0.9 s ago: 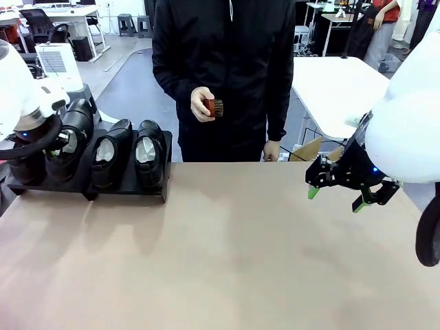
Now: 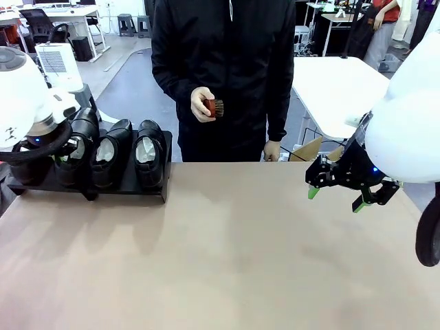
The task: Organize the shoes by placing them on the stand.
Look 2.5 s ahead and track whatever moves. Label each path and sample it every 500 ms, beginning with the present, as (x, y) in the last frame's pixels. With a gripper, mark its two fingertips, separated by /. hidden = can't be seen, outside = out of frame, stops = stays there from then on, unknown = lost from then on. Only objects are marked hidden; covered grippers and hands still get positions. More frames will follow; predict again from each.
robot's left gripper: (59, 157)/(57, 157) (59, 158)/(54, 157) (62, 151)/(39, 149) (62, 139)/(23, 134) (54, 140)/(13, 135) (58, 141)/(18, 136)

